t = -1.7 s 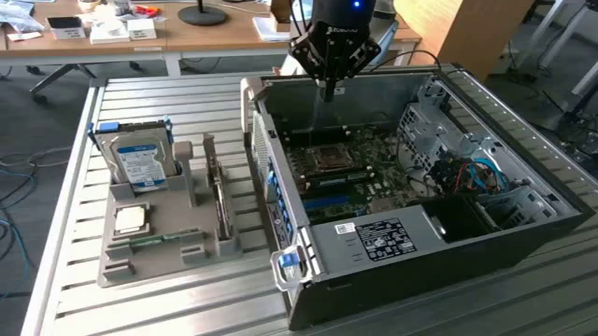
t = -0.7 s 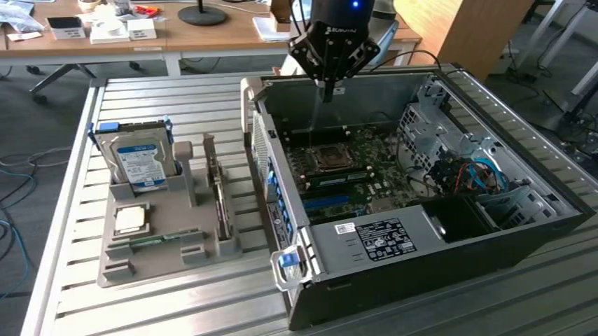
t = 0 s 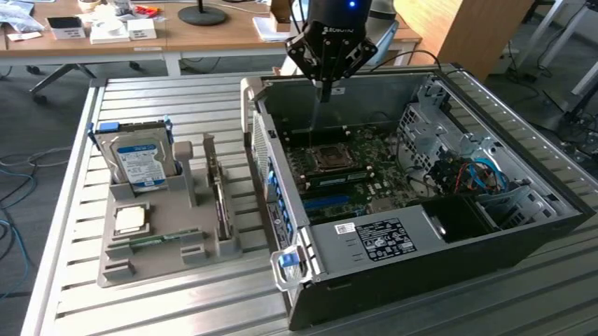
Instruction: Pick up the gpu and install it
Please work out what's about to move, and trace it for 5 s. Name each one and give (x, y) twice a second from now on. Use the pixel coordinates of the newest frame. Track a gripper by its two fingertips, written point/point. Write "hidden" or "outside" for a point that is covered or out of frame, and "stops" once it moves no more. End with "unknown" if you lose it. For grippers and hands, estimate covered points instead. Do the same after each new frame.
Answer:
gripper: (322, 98)/(322, 98) (320, 98)/(320, 98) (319, 99)/(318, 99) (317, 99)/(317, 99) (316, 99)/(315, 99) (314, 99)/(313, 99) (312, 99)/(312, 99) (310, 99)/(309, 99) (308, 100)/(307, 100) (305, 100)/(305, 100) (302, 100)/(302, 100)

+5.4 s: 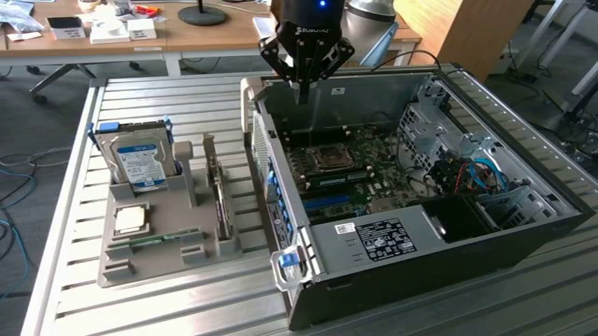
gripper: (301, 100)/(300, 100) (298, 101)/(298, 101) (295, 101)/(295, 101) (291, 101)/(291, 101) (287, 102)/(287, 102) (284, 102)/(283, 102) (280, 103)/(280, 103) (276, 103)/(276, 103) (274, 103)/(274, 103) stops

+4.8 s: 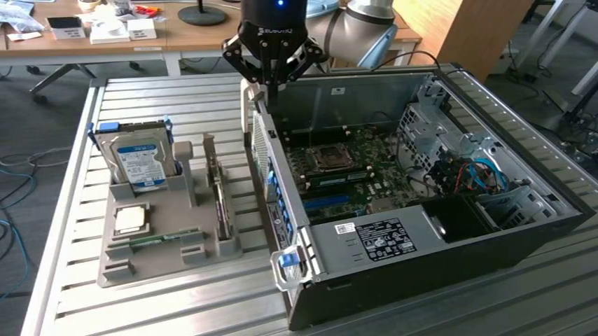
gripper: (271, 104)/(270, 104) (268, 104)/(268, 104) (266, 104)/(265, 104) (263, 104)/(263, 104) (261, 104)/(261, 105) (258, 105)/(258, 105) (256, 105)/(256, 105) (255, 105)/(255, 105) (255, 105)/(255, 105) (253, 105)/(253, 105) (246, 106)/(246, 106)

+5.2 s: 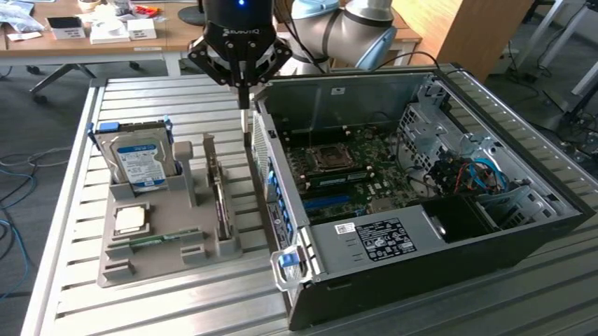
gripper: (243, 106)/(243, 106) (237, 107)/(236, 107) (230, 108)/(229, 108) (224, 109)/(223, 109) (222, 109)/(221, 109) (221, 109)/(220, 109) (218, 109)/(217, 109) (215, 110)/(214, 110) stops

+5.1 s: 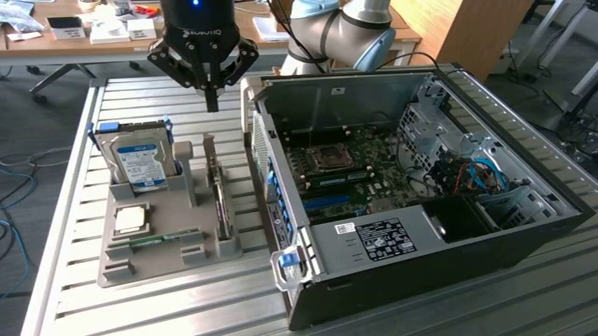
gripper: (212, 110)/(212, 110) (211, 110)/(211, 110) (210, 113)/(210, 113) (210, 116)/(210, 116) (211, 121)/(210, 121) (211, 124)/(211, 124) (211, 125)/(211, 125) stops

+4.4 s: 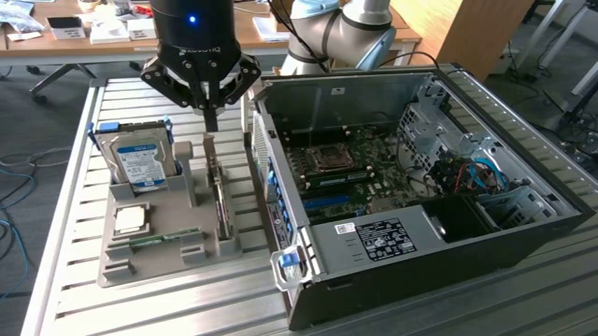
gripper: (212, 129)/(211, 129) (212, 129)/(211, 129) (212, 129)/(211, 129) (212, 131)/(212, 131) (212, 135)/(212, 135) (210, 136)/(210, 136) (208, 138)/(208, 138) (208, 138)/(208, 138) (208, 138)/(208, 138) (208, 138)/(208, 138) (215, 137)/(201, 139)

